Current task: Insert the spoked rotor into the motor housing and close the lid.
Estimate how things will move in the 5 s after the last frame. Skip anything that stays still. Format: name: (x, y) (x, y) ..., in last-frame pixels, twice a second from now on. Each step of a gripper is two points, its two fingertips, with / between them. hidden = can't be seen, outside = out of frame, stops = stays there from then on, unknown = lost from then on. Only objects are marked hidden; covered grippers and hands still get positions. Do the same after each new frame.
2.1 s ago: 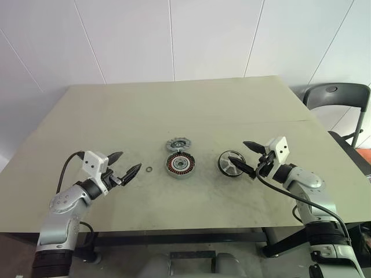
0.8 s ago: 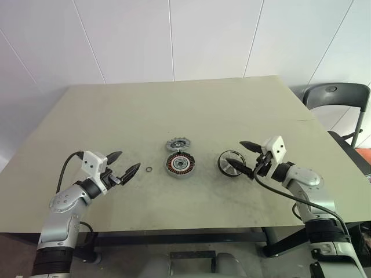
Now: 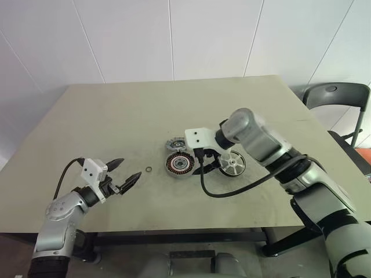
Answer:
motor housing with copper coils: (180, 165) (175, 165) (174, 166) (174, 166) (173, 172) (173, 183) (173, 186) stops
grey round motor lid: (179, 144) (173, 144) (172, 144) (171, 145) (170, 151) (171, 159) (171, 162) stops
spoked rotor: (231, 163) (226, 162) stops
left gripper: (124, 159)/(141, 171) (129, 166)/(145, 180) (128, 167)/(145, 181) (127, 167)/(144, 181) (127, 165)/(144, 179) (127, 163)/(145, 177) (126, 162)/(143, 174) (121, 160)/(139, 171) (116, 158)/(135, 164) (123, 159)/(141, 167) (130, 161)/(147, 170)
right gripper: (187, 153)/(192, 174) (180, 158)/(189, 179) (176, 160)/(185, 181) (176, 164)/(182, 178) (176, 172)/(181, 183) (177, 182)/(181, 195) (179, 178)/(182, 193) (186, 160)/(186, 179) (194, 146)/(193, 169) (196, 150)/(196, 175) (198, 155)/(198, 181)

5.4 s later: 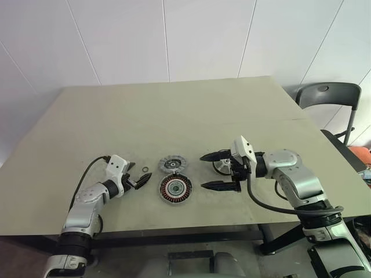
small metal ring: (146, 169) (146, 167) (152, 169) (174, 176) (180, 185) (179, 186) stops
left gripper: (136, 163)/(152, 173) (142, 164)/(149, 168) (151, 167)/(154, 171) (173, 172)/(175, 180) (179, 181)/(181, 189) (178, 182)/(180, 189) (177, 182)/(179, 189) (174, 175)/(177, 183) (171, 166)/(176, 175) (179, 177)/(181, 179) (178, 182)/(180, 184)
right gripper: (199, 159)/(201, 185) (202, 159)/(203, 185) (206, 159)/(207, 185) (210, 160)/(211, 185) (212, 161)/(212, 186) (211, 160)/(212, 185) stops

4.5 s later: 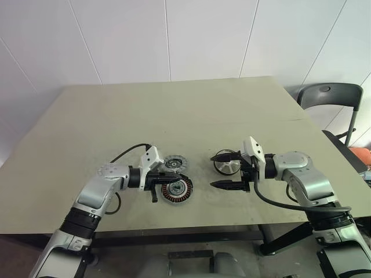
motor housing with copper coils: (177, 189) (177, 189) (177, 189) (177, 189) (177, 189) (177, 189) (177, 189) (177, 189) (174, 189) (171, 189) (170, 189)
grey round motor lid: (174, 164) (174, 164) (174, 164) (174, 164) (174, 164) (174, 164) (174, 164) (174, 164) (171, 164) (168, 164) (166, 164)
small metal ring: (177, 188) (177, 188) (177, 188) (177, 188) (177, 188) (177, 188) (177, 188) (177, 188) (174, 188) (171, 188) (170, 188)
spoked rotor: (228, 163) (228, 163) (228, 163) (228, 163) (228, 163) (228, 163) (228, 163) (227, 163) (225, 161) (220, 161) (218, 160)
left gripper: (179, 177)/(181, 179) (178, 182)/(180, 184) (179, 169)/(180, 171) (178, 175)/(180, 177) (178, 179)/(179, 181) (177, 174)/(179, 177) (169, 177)/(171, 179) (144, 165)/(145, 168) (143, 173)/(145, 175) (143, 177)/(144, 179) (144, 177)/(145, 180)
right gripper: (210, 159)/(210, 184) (210, 159)/(210, 184) (209, 159)/(209, 184) (209, 159)/(209, 183) (209, 158)/(209, 183) (209, 158)/(209, 183) (211, 156)/(212, 176) (228, 146)/(232, 151) (245, 151)/(253, 162) (232, 158)/(240, 168) (223, 159)/(229, 167)

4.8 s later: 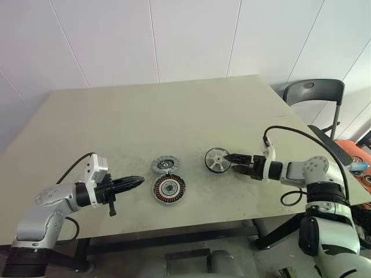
spoked rotor: (218, 160) (217, 159) (205, 154) (191, 154) (178, 172) (168, 181) (167, 183) (168, 185) (169, 187) stops
left gripper: (144, 178)/(145, 180) (144, 177)/(146, 179) (141, 178)/(142, 180) (137, 180)/(138, 182) (134, 182)/(135, 184) (134, 183)/(136, 185) (134, 184)/(135, 186) (134, 185)/(135, 187) (136, 183)/(137, 185) (139, 179)/(140, 181) (139, 183)/(140, 185)
right gripper: (224, 157)/(231, 167) (222, 162)/(225, 166) (212, 159)/(215, 162) (200, 160)/(204, 163) (186, 176)/(190, 179) (177, 185)/(181, 188) (175, 186)/(180, 189) (173, 184)/(180, 191) (181, 181)/(188, 189) (189, 175)/(191, 177) (174, 180)/(176, 182)

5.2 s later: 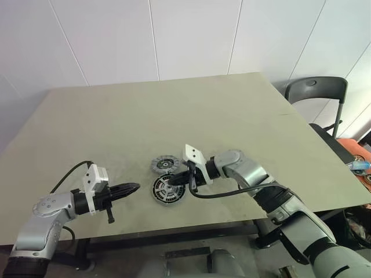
motor housing with copper coils: (169, 189) (168, 189) (167, 189) (166, 189) (166, 189) (166, 189) (163, 189) (162, 188) (159, 173) (174, 173) (166, 176)
grey round motor lid: (166, 164) (164, 164) (164, 164) (163, 164) (163, 164) (163, 165) (160, 165) (161, 165) (180, 158) (202, 168) (199, 174)
spoked rotor: (169, 188) (168, 188) (167, 188) (166, 188) (166, 188) (166, 188) (163, 188) (162, 187) (159, 171) (174, 171) (166, 174)
left gripper: (139, 184)/(140, 186) (139, 185)/(140, 187) (140, 185)/(141, 188) (140, 188)/(141, 191) (137, 184)/(138, 186) (139, 186)/(141, 190) (135, 179)/(144, 202) (129, 182)/(138, 206) (127, 181)/(136, 205) (127, 177)/(136, 200) (127, 177)/(137, 200)
right gripper: (168, 182)/(169, 184) (170, 178)/(174, 184) (174, 171)/(184, 180) (173, 173)/(191, 183) (174, 175)/(191, 184) (175, 178)/(194, 187) (172, 180)/(190, 188) (172, 182)/(181, 188) (168, 173)/(176, 178) (179, 176)/(184, 183) (174, 178)/(179, 185)

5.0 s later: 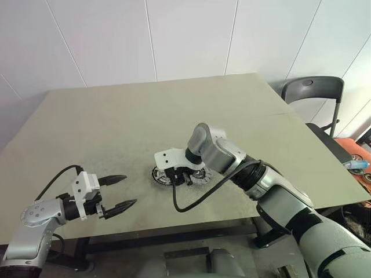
grey round motor lid: (199, 174) (195, 172) (194, 172) (194, 171) (195, 171) (194, 171) (193, 167) (192, 159) (186, 157) (181, 154) (177, 152)
left gripper: (127, 177)/(137, 200) (126, 177)/(137, 200) (126, 173)/(136, 196) (126, 173)/(136, 195) (126, 173)/(136, 195) (126, 173)/(136, 195) (126, 172)/(136, 195) (126, 171)/(137, 193) stops
right gripper: (174, 179)/(179, 185) (171, 163)/(179, 186) (186, 154)/(191, 159) (199, 165)/(204, 173) (194, 178)/(203, 187) (188, 171)/(200, 184) (189, 169)/(200, 179) (192, 167)/(197, 171) (190, 169)/(193, 171) (187, 164)/(190, 167) (184, 160)/(187, 163)

